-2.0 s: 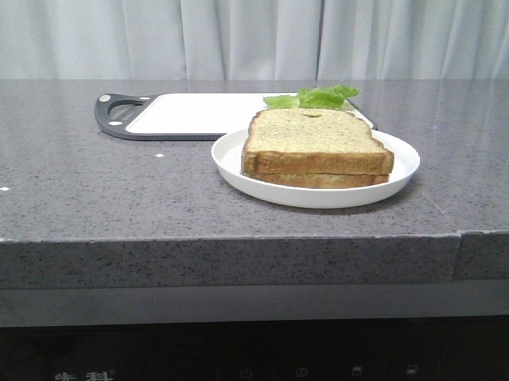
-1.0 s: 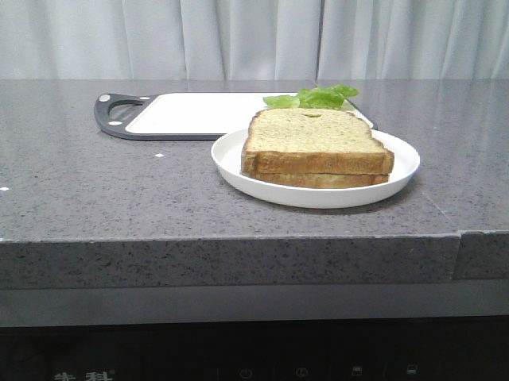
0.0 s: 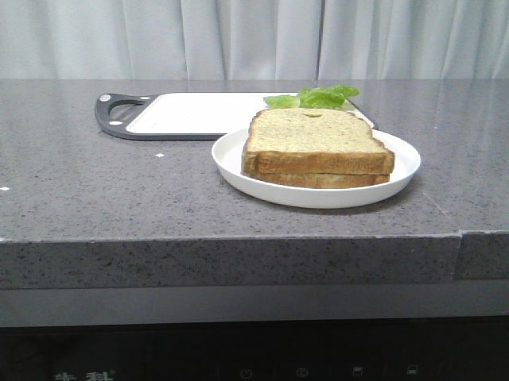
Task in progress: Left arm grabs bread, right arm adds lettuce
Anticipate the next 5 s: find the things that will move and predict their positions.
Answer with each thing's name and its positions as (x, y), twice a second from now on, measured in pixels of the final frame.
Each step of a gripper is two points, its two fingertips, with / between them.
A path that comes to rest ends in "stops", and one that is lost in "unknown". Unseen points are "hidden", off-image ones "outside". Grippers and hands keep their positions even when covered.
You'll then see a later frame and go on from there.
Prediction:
thick toasted bread slice: (317, 142) (317, 142) (317, 142) (316, 142) (314, 141) (304, 113) (198, 59) (115, 25) (77, 18) (39, 11) (38, 11)
green lettuce leaf: (312, 102) (312, 102) (312, 102) (312, 102) (312, 102) (312, 102) (312, 102) (312, 102) (312, 102) (312, 102) (309, 70)
left gripper: outside outside (209, 110)/(285, 104) (226, 119)/(280, 112) (255, 134)/(273, 127) (260, 90)/(271, 81) outside outside outside outside outside
right gripper: outside outside outside outside outside outside outside outside outside (315, 111)/(325, 107) (323, 74)/(332, 75)

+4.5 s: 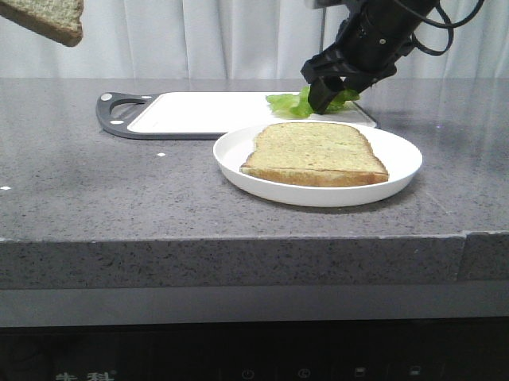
thick toasted bread slice: (38, 11) (38, 11) (37, 11) (37, 11) (37, 12) (37, 12) (42, 13) hidden hidden (309, 50) (352, 74)
green lettuce leaf: (312, 102) (309, 70) (314, 39) (339, 54) (332, 97) (327, 130) stops
right gripper: (315, 111)/(325, 107) (323, 74)/(332, 74) (340, 39)/(349, 43) (373, 52)/(384, 63) (355, 92)/(365, 101) (340, 110)/(362, 113) outside outside outside outside outside

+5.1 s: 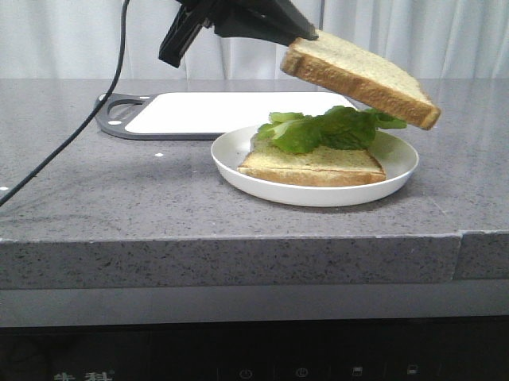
thick toasted bread slice: (360, 79) (335, 104) (325, 115) stops
left gripper: (304, 47)/(315, 36) (276, 88)/(286, 78) (254, 107)/(276, 94) (226, 51)/(248, 41) outside outside outside outside outside outside outside

